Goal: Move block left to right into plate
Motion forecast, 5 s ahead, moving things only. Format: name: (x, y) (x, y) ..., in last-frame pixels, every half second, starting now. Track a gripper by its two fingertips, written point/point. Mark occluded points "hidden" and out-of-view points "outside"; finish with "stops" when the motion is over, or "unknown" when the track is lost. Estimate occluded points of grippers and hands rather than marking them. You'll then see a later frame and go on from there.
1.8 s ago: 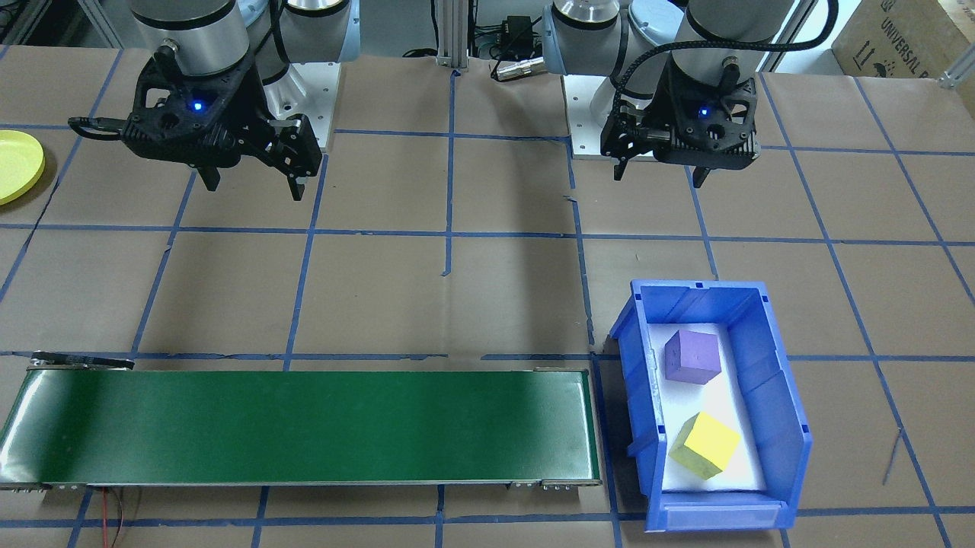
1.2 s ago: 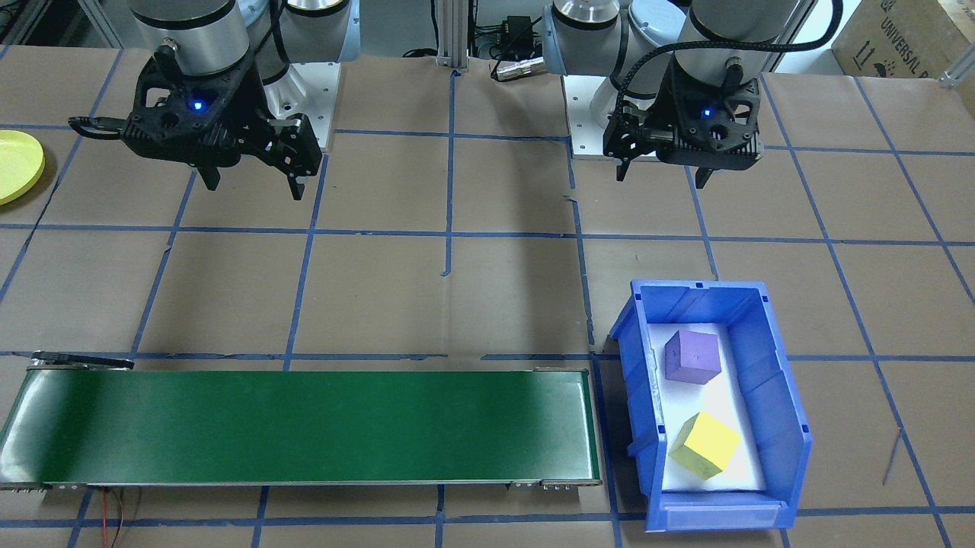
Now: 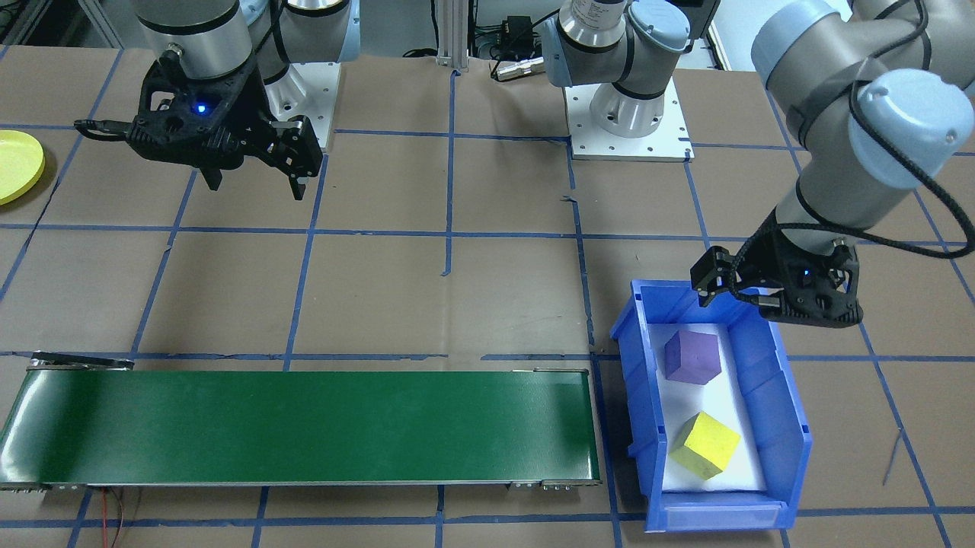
purple cube: (692, 356) (692, 356) (692, 356) (696, 359) (702, 362) (711, 346) (676, 348) (592, 385) (566, 403) (544, 406) (523, 408)
right gripper: (702, 306)/(772, 320) (691, 321)/(752, 341) (679, 336)/(732, 362) (679, 344)/(728, 368) (683, 351)/(728, 371) (687, 333)/(742, 340) (651, 332)/(711, 332) (573, 367)/(625, 375) (546, 385)/(593, 400) (592, 390)/(656, 403) (639, 395)/(719, 406)

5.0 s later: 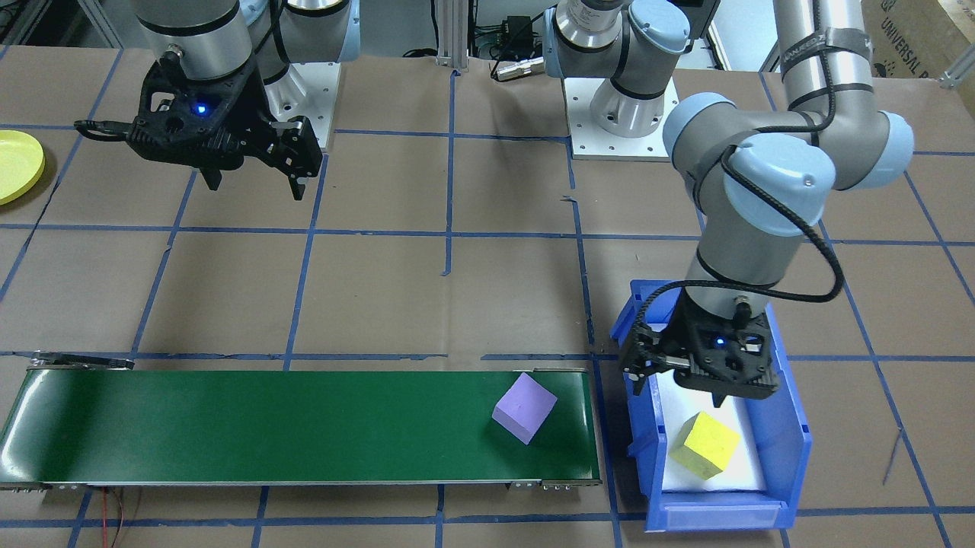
purple cube: (524, 408) (501, 408) (477, 408) (454, 408) (433, 408) (411, 408) (384, 408) (358, 408) (343, 408) (314, 409) (286, 409)
yellow cube: (705, 444) (705, 444) (705, 444) (705, 444) (705, 444) (707, 446) (713, 449) (721, 450) (737, 431) (640, 415) (545, 399)
left gripper: (215, 190)/(299, 199) (215, 190)/(298, 199) (215, 190)/(297, 199) (215, 190)/(297, 199) (215, 190)/(298, 199) (213, 192)/(297, 201) (208, 199)/(292, 208) (200, 209)/(286, 218) (176, 246)/(262, 257) (131, 317)/(211, 324) (88, 385)/(161, 388)
right gripper: (637, 394)/(718, 405) (680, 413)/(746, 423) (693, 418)/(748, 433) (688, 416)/(737, 439) (686, 416)/(735, 441) (687, 417)/(737, 443) (695, 424)/(746, 445) (704, 427)/(756, 444) (719, 402)/(778, 419) (629, 387)/(680, 407) (541, 373)/(585, 396)

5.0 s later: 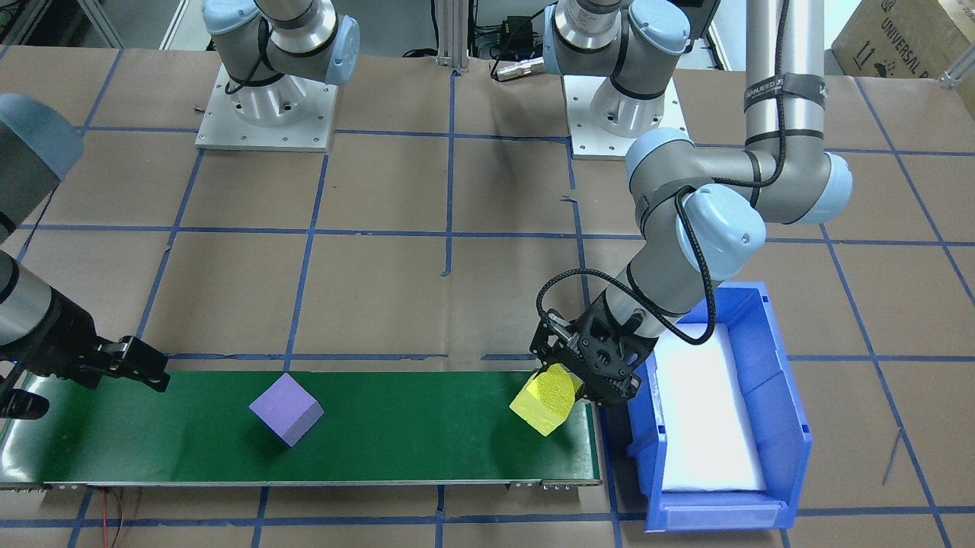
purple cube: (286, 409) (267, 409) (247, 409) (221, 410) (189, 411) (167, 412) (145, 410) (94, 396) (43, 383) hidden hidden
yellow cube: (545, 399) (539, 404) (532, 410) (513, 413) (481, 413) (454, 413) (429, 413) (405, 413) (380, 414) (356, 414) (333, 414)
left gripper: (88, 385)/(161, 388) (88, 391)/(159, 392) (87, 397)/(157, 396) (96, 401)/(164, 396) (114, 403)/(182, 395) (123, 406)/(189, 401) (115, 407)/(178, 409) (65, 393)/(120, 396) (15, 379)/(63, 384) outside outside
right gripper: (541, 373)/(583, 396) (554, 363)/(608, 392) (568, 353)/(632, 388) (596, 312)/(668, 341) (637, 239)/(715, 252) (664, 208)/(744, 210) (674, 206)/(755, 202) (663, 203)/(744, 202) (652, 200)/(733, 202) stops

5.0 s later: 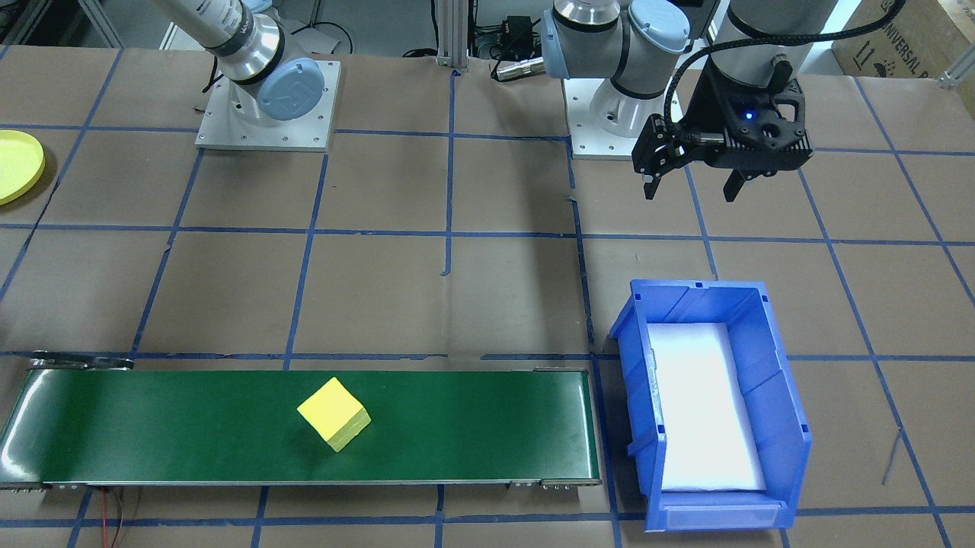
yellow cube: (334, 414) (313, 414) (292, 414) (269, 414) (238, 414) (211, 414) (187, 415) (164, 415) (159, 415) (153, 414) (148, 413)
left gripper: outside outside outside outside (34, 394)/(107, 387) (50, 399)/(123, 391) (78, 407)/(151, 397) (104, 414)/(177, 403) (110, 413)/(180, 404) stops

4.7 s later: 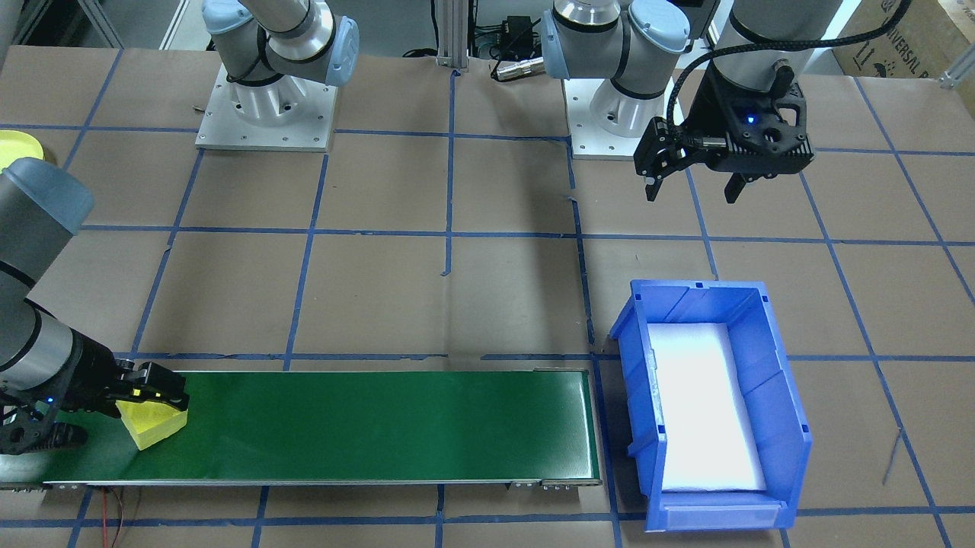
yellow cube: (151, 414) (146, 412) (141, 410) (132, 408) (123, 406) hidden hidden hidden hidden hidden hidden
left gripper: (117, 413)/(184, 405) (114, 408)/(177, 403) (110, 404)/(170, 401) (100, 401)/(159, 399) (90, 400)/(151, 397) outside outside outside outside outside outside

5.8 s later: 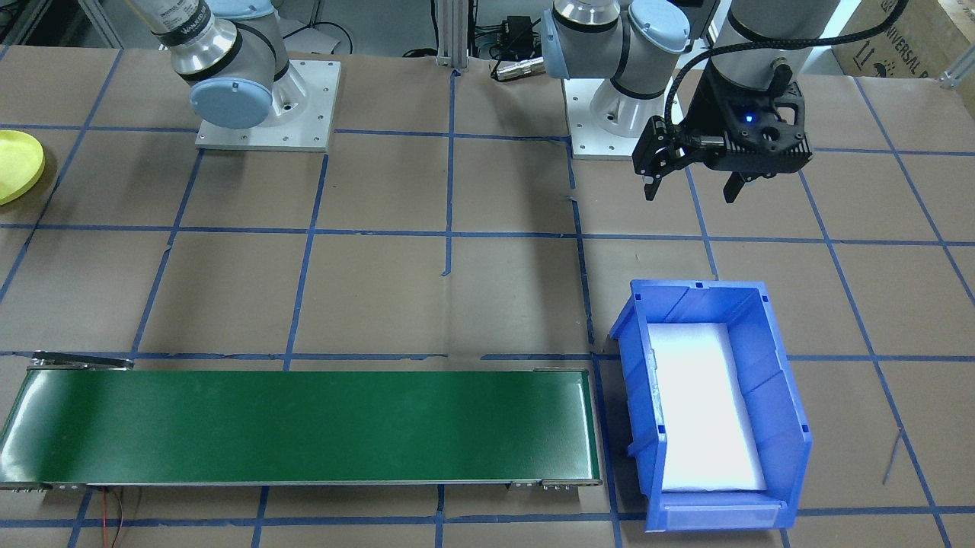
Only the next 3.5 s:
left gripper: outside outside outside outside (108, 160)/(189, 174) (127, 166)/(209, 179) (160, 176)/(244, 187) (193, 187)/(278, 196)

